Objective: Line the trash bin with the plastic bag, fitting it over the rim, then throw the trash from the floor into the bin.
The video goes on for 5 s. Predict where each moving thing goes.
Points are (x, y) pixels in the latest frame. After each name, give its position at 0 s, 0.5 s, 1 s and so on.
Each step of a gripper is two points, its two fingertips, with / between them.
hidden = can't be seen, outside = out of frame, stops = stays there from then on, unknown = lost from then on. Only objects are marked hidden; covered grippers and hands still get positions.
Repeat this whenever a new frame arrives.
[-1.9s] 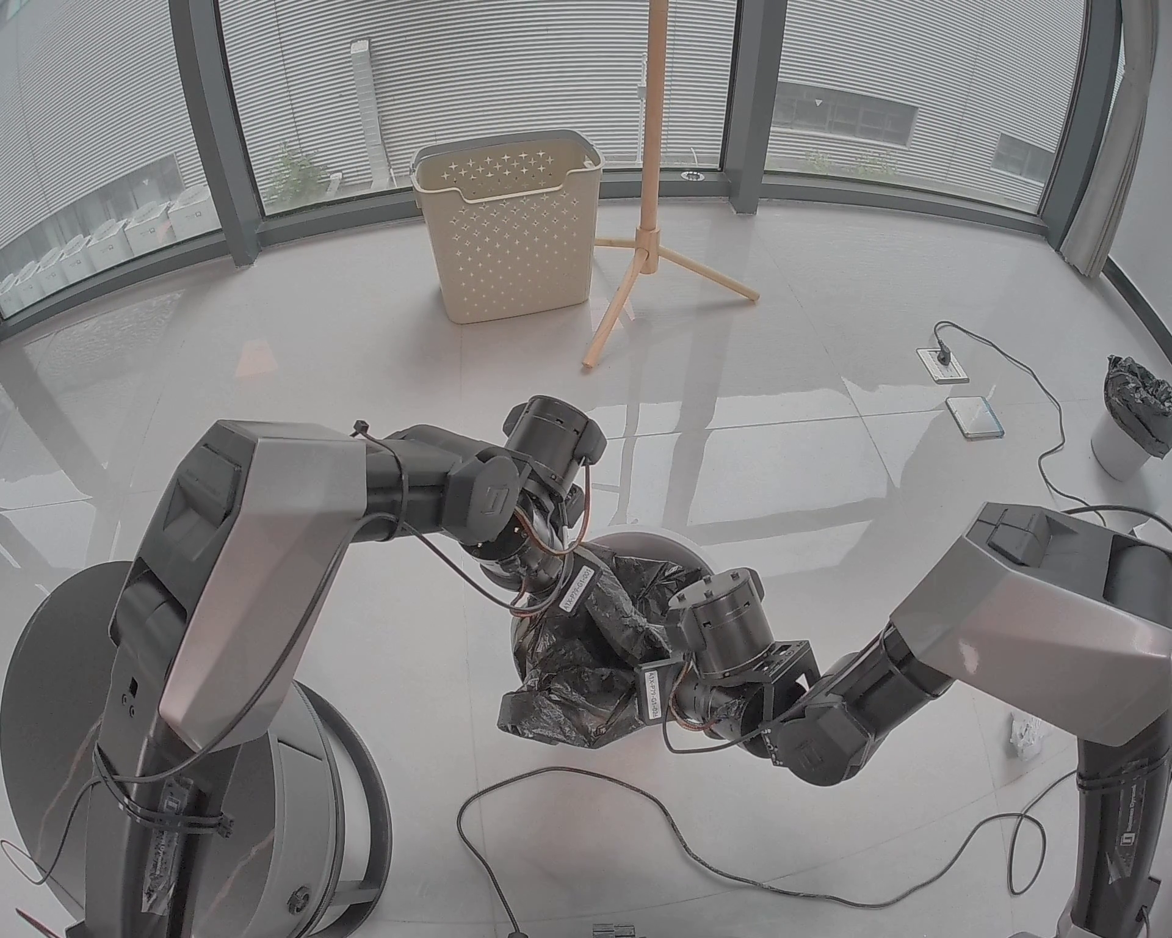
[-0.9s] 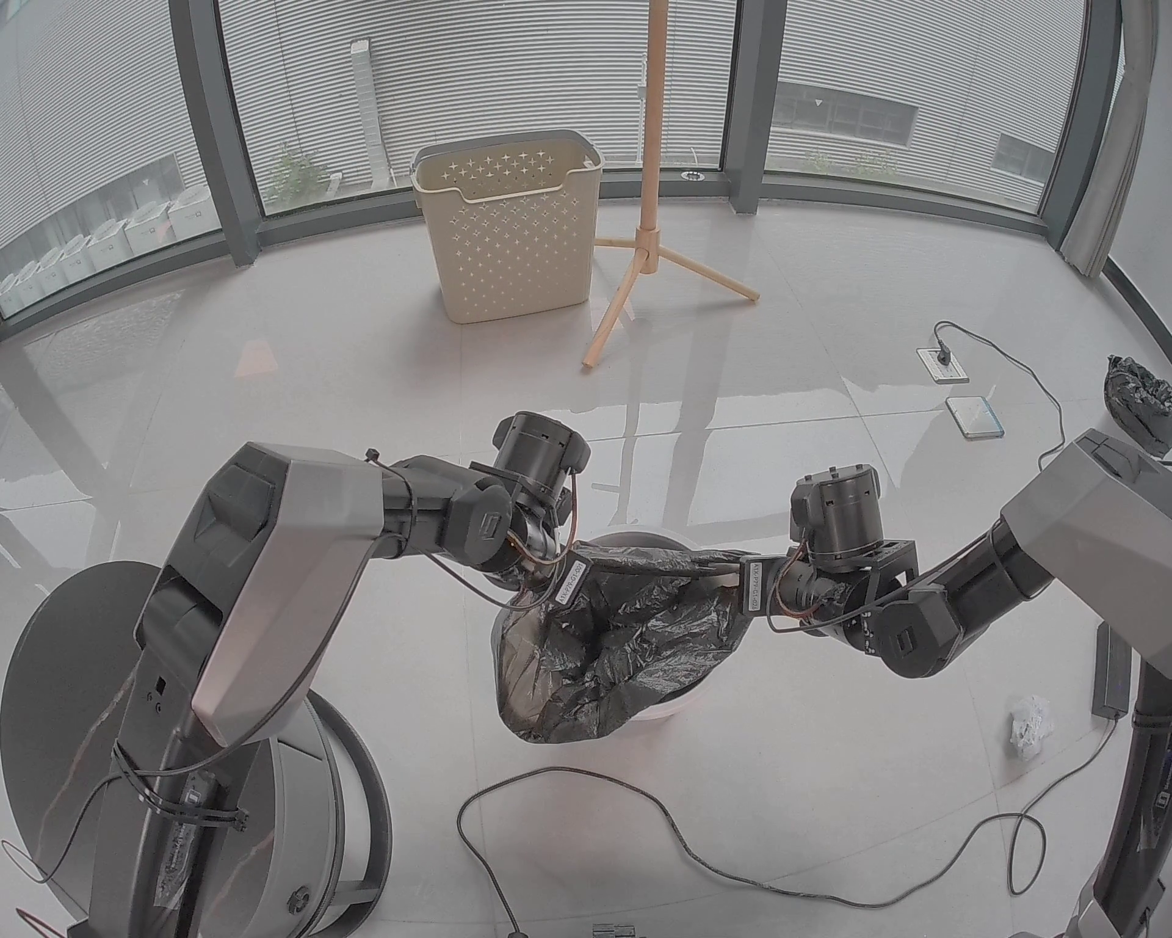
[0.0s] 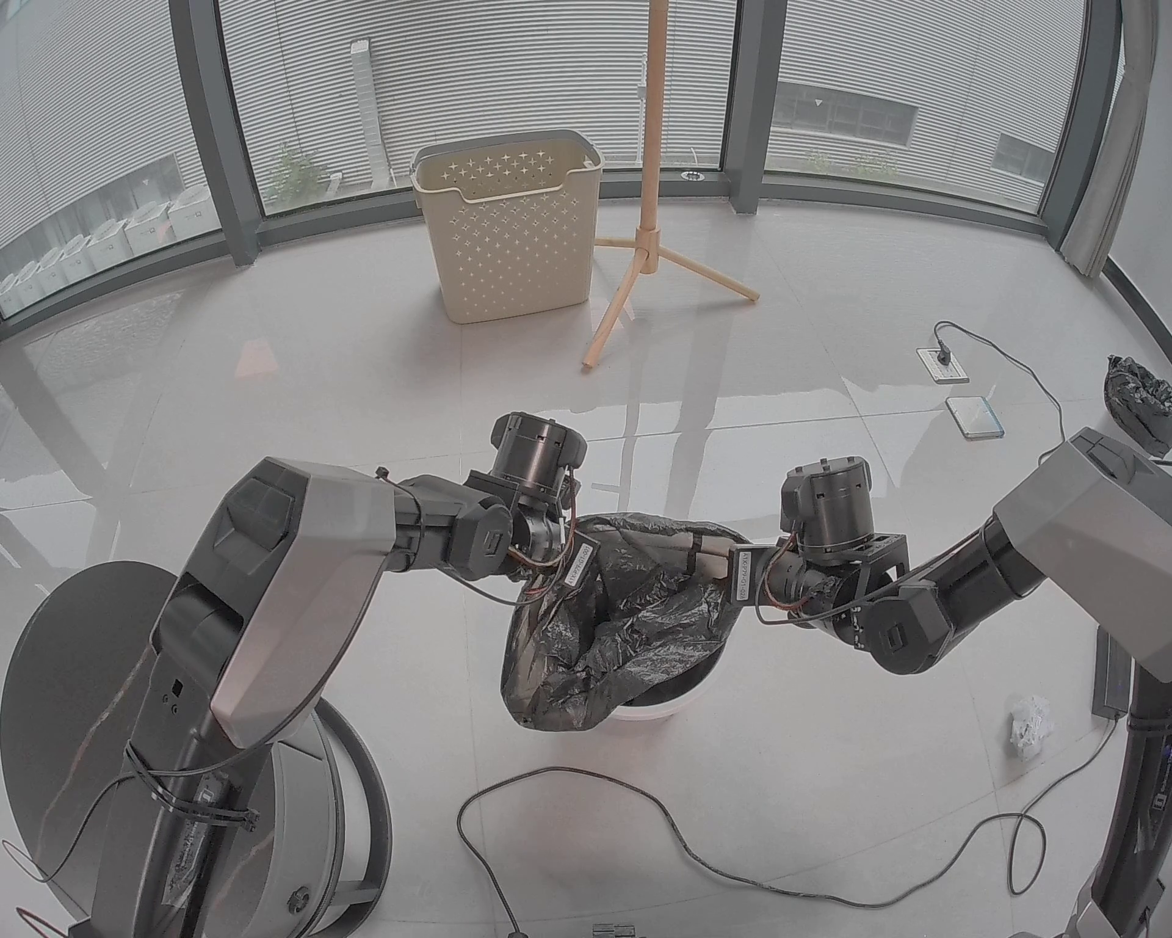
black plastic bag: (610, 623) (611, 642) (613, 661) (613, 664) (612, 663) (608, 663) (604, 663) (603, 663) (605, 665) (615, 672) (626, 680)
crumpled white paper: (1027, 727) (1031, 744) (1034, 761) stops
robot's right gripper: (756, 540)/(759, 540) (754, 546)/(758, 546) (765, 570)/(768, 570) (761, 564)/(764, 564) (739, 580)/(743, 580) (703, 652)/(706, 653) (617, 625)/(703, 657) (605, 637)/(675, 662) (667, 648)/(671, 649) (707, 756)/(711, 757) (735, 733)/(739, 734)

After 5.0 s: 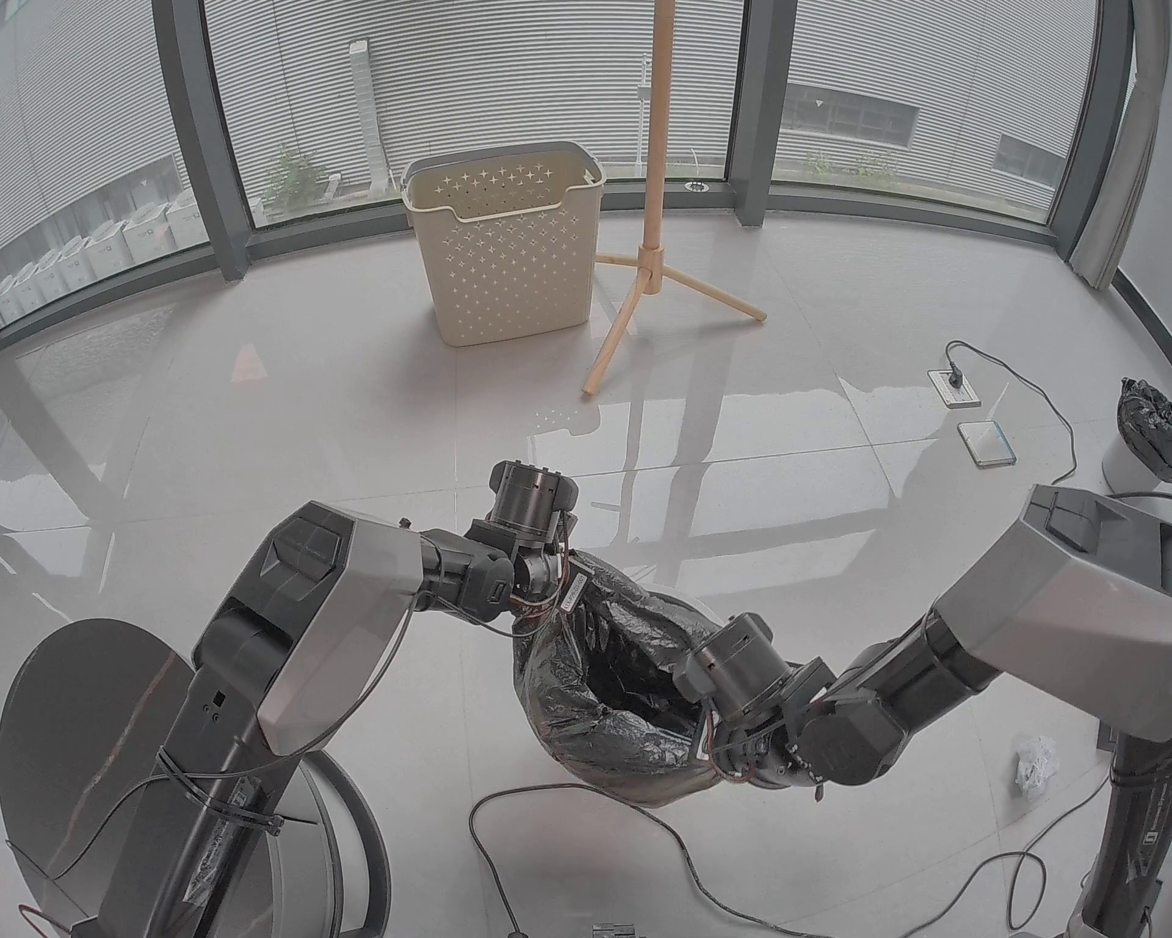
black plastic bag: (626, 680) (638, 674) (638, 673) (630, 674) (630, 674) (629, 673) (636, 670) (640, 684) (640, 694) (612, 699) (526, 711)
crumpled white paper: (1035, 764) (1035, 764) (1035, 764) (1035, 764) (1035, 764) (1035, 764) (1035, 764) (1035, 764) (1035, 764) (1020, 753) (975, 719)
robot's left gripper: (565, 565)/(568, 567) (572, 567)/(575, 568) (568, 572)/(572, 574) (564, 563)/(567, 564) (563, 558)/(566, 559) (524, 534)/(593, 572) (480, 505)/(552, 537) (549, 560)/(624, 588) (526, 594)/(614, 608) (523, 598)/(625, 614) (525, 595)/(628, 611)
robot's right gripper: (735, 733)/(739, 734) (770, 668)/(773, 669) (726, 657)/(765, 667) (720, 641)/(801, 660) (720, 645)/(802, 663) (722, 649)/(804, 668) (731, 619)/(813, 642) (736, 625)/(819, 647) (748, 613)/(830, 635) (794, 585)/(877, 583) (795, 583)/(873, 587)

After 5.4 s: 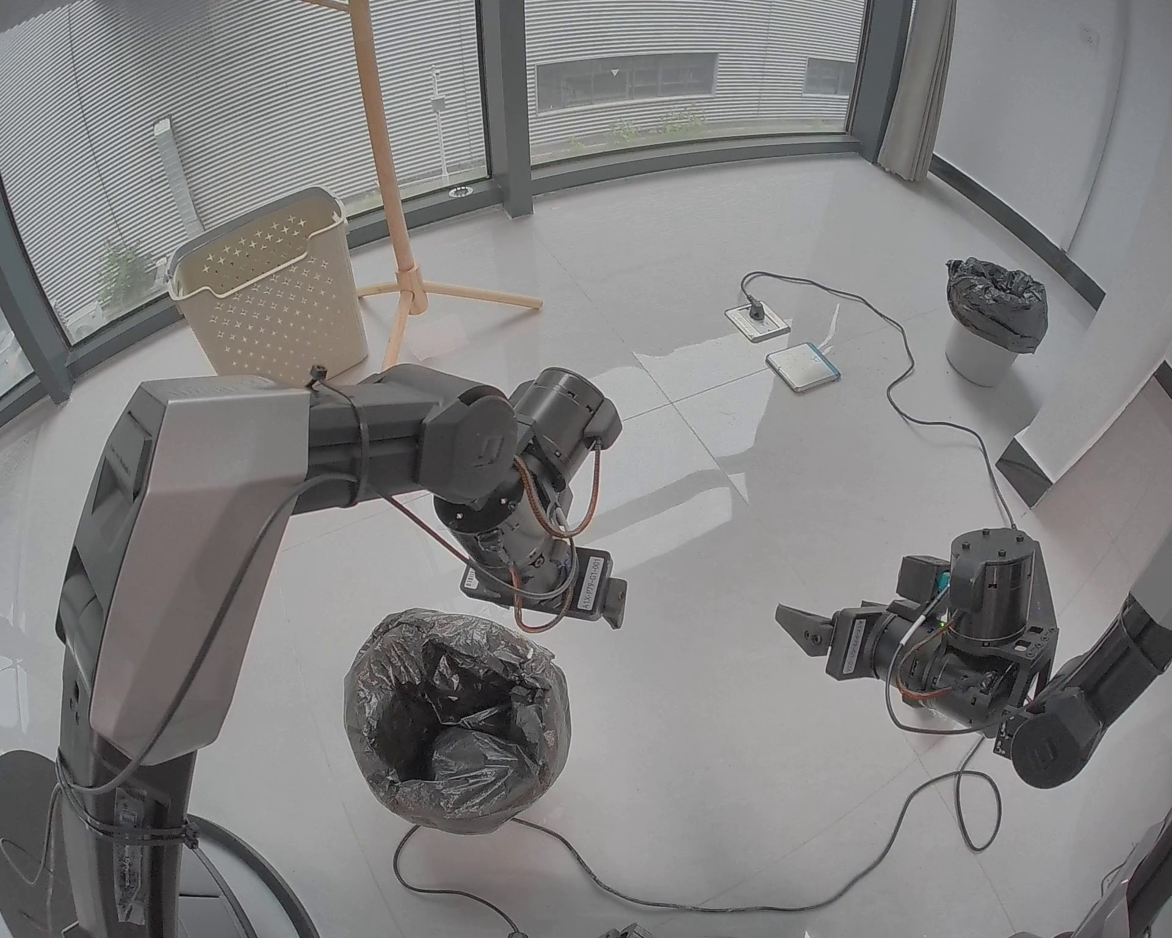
black plastic bag: (458, 722) (418, 747) (373, 750) (332, 721) (320, 720) stops
crumpled white paper: (939, 693) (919, 713) (890, 721) (858, 705) (846, 705) stops
robot's left gripper: (517, 604)/(620, 625) (515, 603)/(618, 625) (517, 601)/(620, 624) (524, 604)/(627, 628) (528, 612)/(630, 635) (531, 624)/(629, 641) (553, 644)/(643, 659) (557, 665)/(643, 681) stops
robot's right gripper: (791, 591)/(870, 589) (775, 536)/(846, 560) (797, 609)/(872, 623) (869, 611)/(941, 623) (837, 536)/(902, 550) (828, 522)/(889, 536) (836, 530)/(892, 545) (834, 718)/(890, 727) (829, 777)/(887, 785) (833, 748)/(890, 756) (829, 729)/(885, 736)

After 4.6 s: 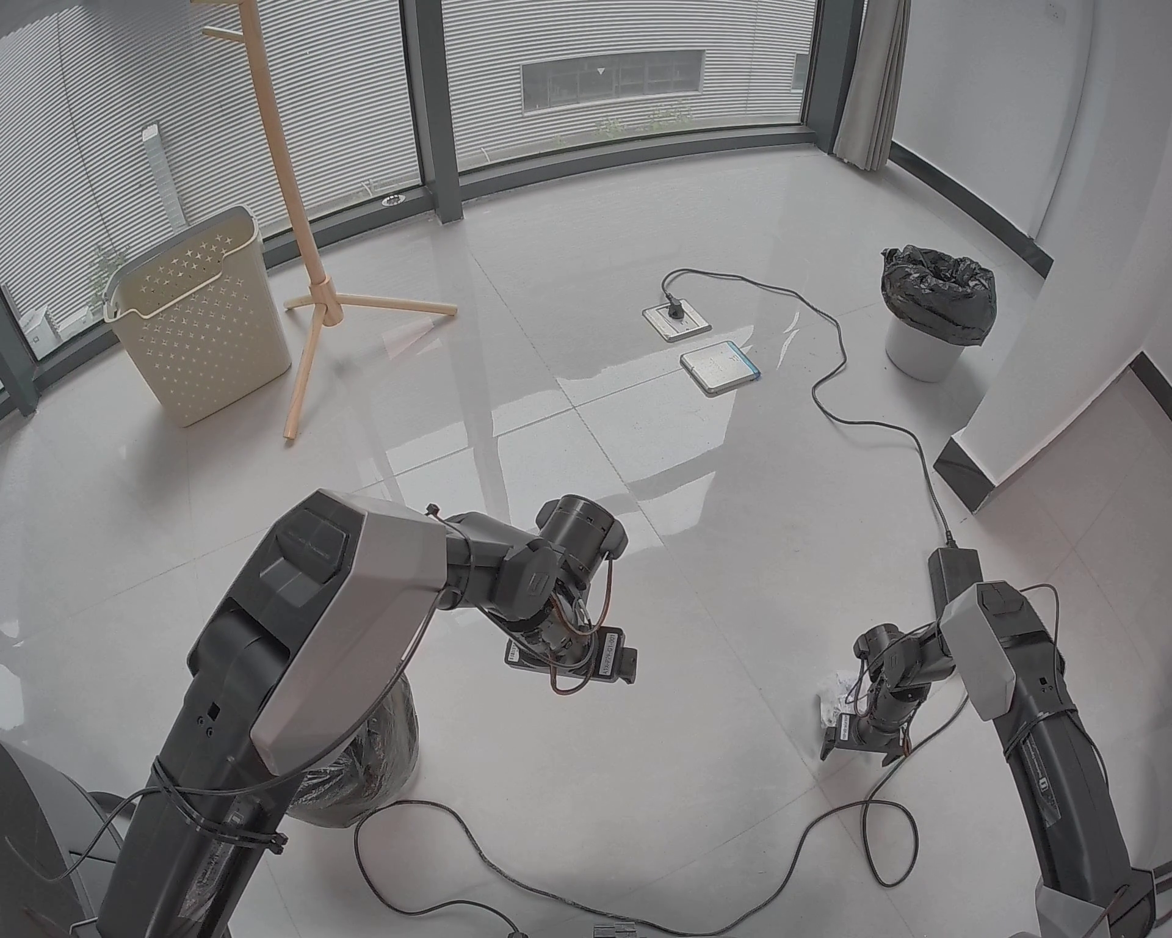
black plastic bag: (320, 720) (320, 720) (320, 720) (320, 720) (320, 720) (320, 720) (320, 720) (320, 720) (320, 720) (322, 720) (293, 735)
crumpled white paper: (846, 705) (846, 705) (845, 702) (844, 699) (853, 691) (860, 687) (868, 686) (855, 669) (796, 562) (747, 475) (729, 465)
robot's left gripper: (552, 668)/(636, 682) (553, 672)/(637, 686) (554, 675)/(638, 690) (558, 678)/(641, 693) (561, 679)/(645, 695) (566, 681)/(650, 697) (571, 683)/(655, 700) (567, 681)/(651, 698) (554, 647)/(639, 663) (530, 607)/(619, 619) (529, 596)/(620, 606)
robot's right gripper: (834, 742)/(890, 749) (829, 719)/(885, 727) (827, 696)/(884, 706) (824, 690)/(880, 699) (828, 675)/(884, 677) (836, 691)/(891, 691) (874, 682)/(879, 682) (858, 673)/(862, 675) (794, 559)/(799, 562) (750, 473)/(755, 473) (737, 466)/(743, 466)

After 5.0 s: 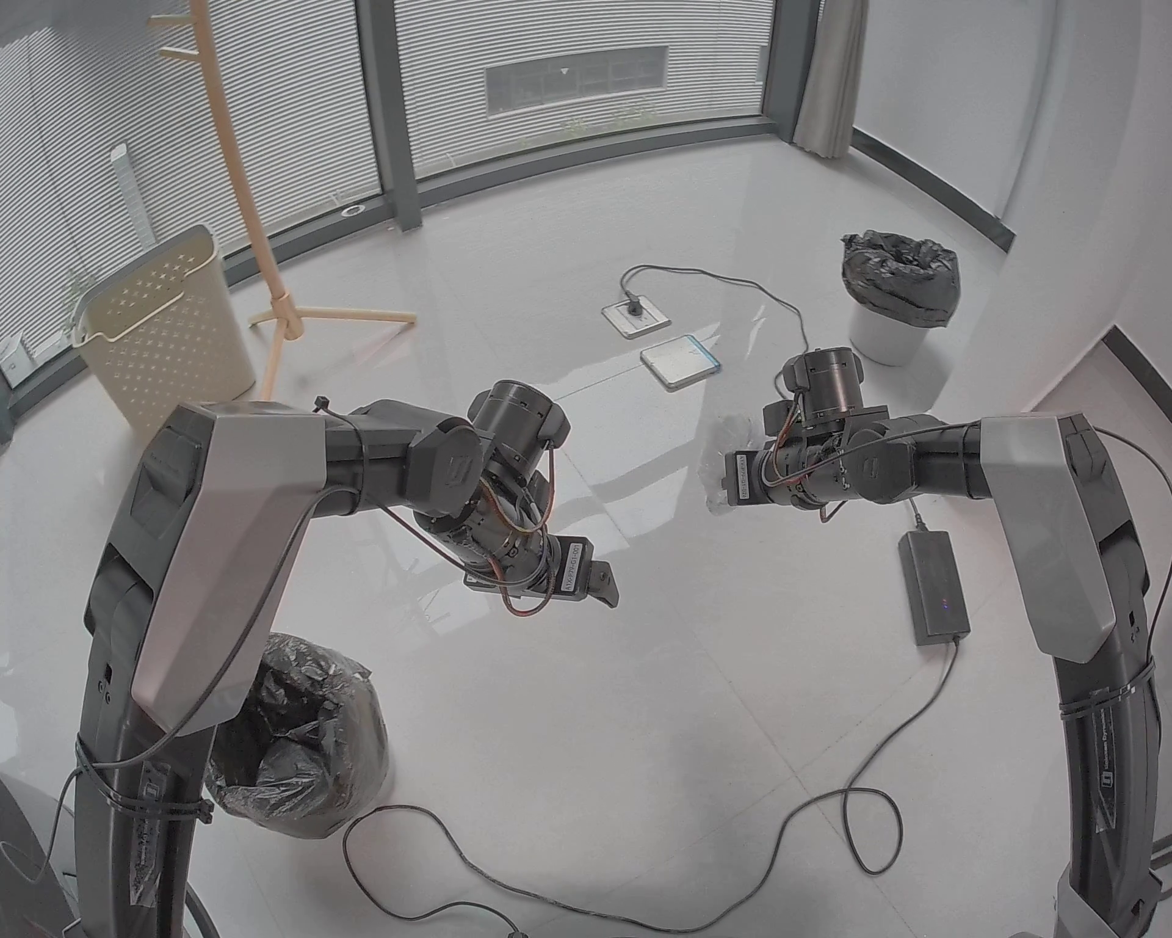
black plastic bag: (293, 735) (268, 752) (264, 756) (360, 708) (516, 670) (613, 660) (681, 652) stops
crumpled white paper: (729, 465) (723, 488) (716, 509) (707, 527) (708, 539) (715, 555) (717, 578) (694, 626) (671, 674) (667, 683) (667, 683)
robot's left gripper: (529, 596)/(620, 606) (529, 594)/(619, 605) (521, 590)/(611, 599) (514, 585)/(604, 593) (515, 586)/(606, 594) (519, 589)/(608, 601) (520, 591)/(609, 604) (519, 592)/(609, 601) (505, 580)/(595, 586) (466, 521)/(563, 554) (182, 374)/(293, 449)
robot's right gripper: (737, 466)/(743, 466) (746, 540)/(752, 541) (724, 506)/(730, 506) (718, 527)/(723, 527) (716, 543)/(722, 543) (710, 548)/(716, 548) (740, 568)/(746, 569) (742, 608)/(749, 610) (689, 599)/(774, 616) (791, 586)/(881, 583) (1021, 564)/(1102, 520)

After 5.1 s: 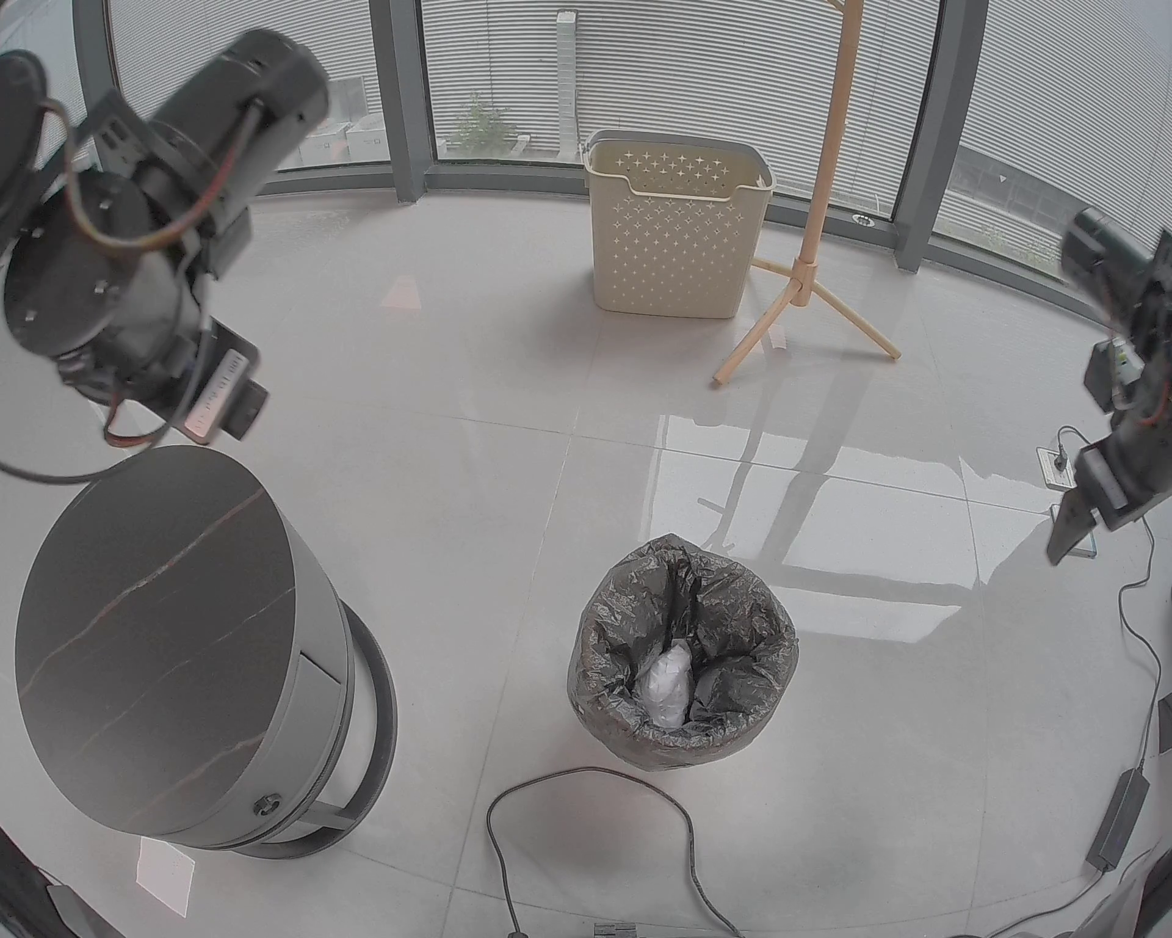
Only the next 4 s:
robot's left gripper: (129, 333)/(240, 414) outside/(9, 339) outside outside outside outside outside (37, 914)/outside (55, 937)/outside
robot's right gripper: (1061, 541)/(1138, 502) outside outside (1149, 692)/outside (1099, 797)/(1161, 749) (1097, 796)/(1160, 745) (1090, 806)/(1155, 747) stops

